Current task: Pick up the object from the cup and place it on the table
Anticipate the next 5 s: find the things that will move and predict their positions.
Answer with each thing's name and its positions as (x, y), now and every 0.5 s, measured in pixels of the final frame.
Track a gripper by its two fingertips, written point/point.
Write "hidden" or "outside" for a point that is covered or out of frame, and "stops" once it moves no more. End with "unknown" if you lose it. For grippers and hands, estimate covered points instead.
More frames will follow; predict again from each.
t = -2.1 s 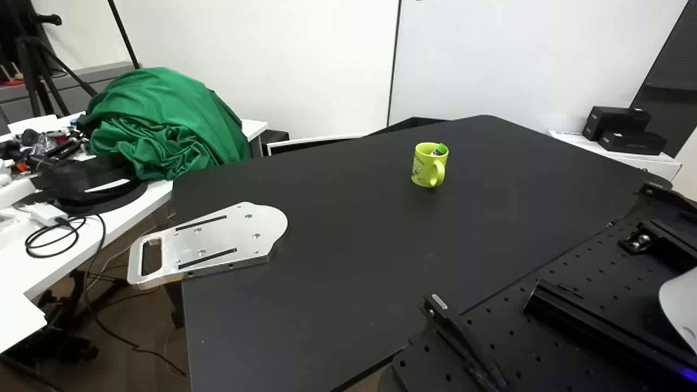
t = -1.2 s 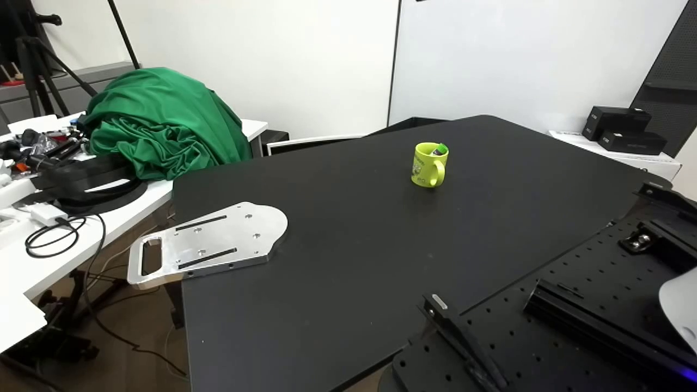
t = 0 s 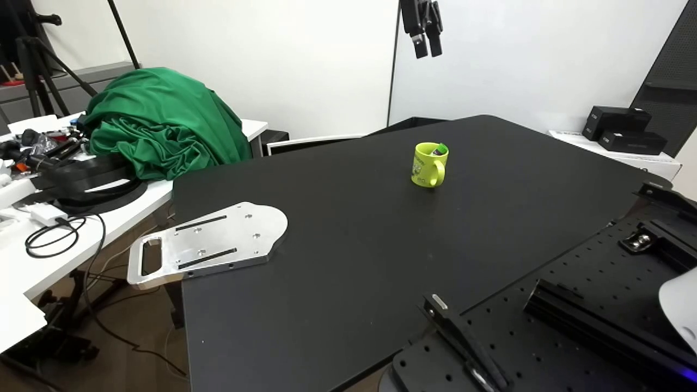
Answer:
gripper: (436, 56)/(423, 57) (435, 76)/(435, 76) (447, 104)/(448, 105) (452, 117)/(451, 118) (450, 115)/(450, 117) (447, 114)/(447, 117) (445, 124)/(444, 128) (442, 133)/(439, 138) (438, 138)/(433, 142) (437, 141)/(432, 144) (435, 142)/(429, 145)

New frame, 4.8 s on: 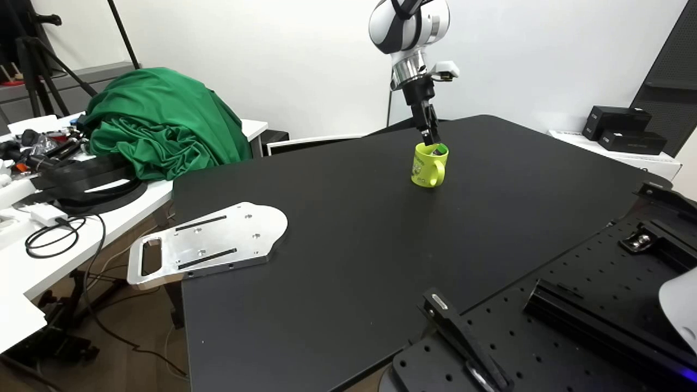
green and white glue stick: (431, 160) (431, 160) (431, 160) (431, 160) (431, 160) (431, 160) (431, 160) (428, 156) (425, 142) (425, 133) (430, 124)
gripper: (436, 141)/(430, 145) (435, 143)/(429, 146) (438, 144)/(430, 147) (440, 144)/(433, 147) (442, 147)/(436, 149) (443, 149)/(440, 150) (445, 148)/(443, 149) (438, 140)/(436, 140) (431, 124)/(429, 124) (429, 114)/(426, 114) (427, 101)/(424, 100)

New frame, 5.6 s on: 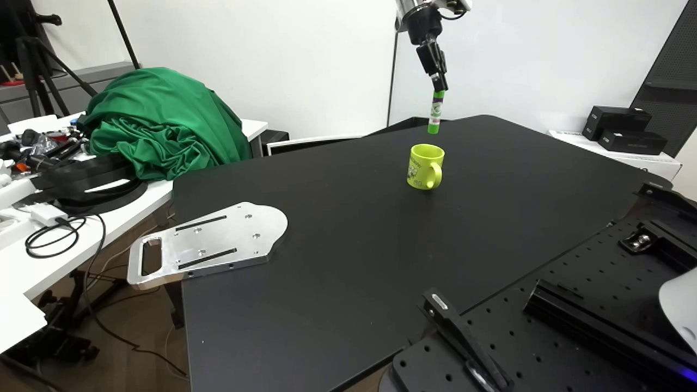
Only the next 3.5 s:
green and white glue stick: (437, 112) (470, 119) (485, 138) (476, 147) (465, 153) (463, 159) stops
gripper: (443, 91)/(440, 91) (478, 95)/(474, 95) (495, 120)/(492, 121) (485, 133)/(482, 137) (480, 144)/(476, 149) (481, 158)/(477, 161) (482, 162)/(478, 165) (478, 167)/(474, 170)

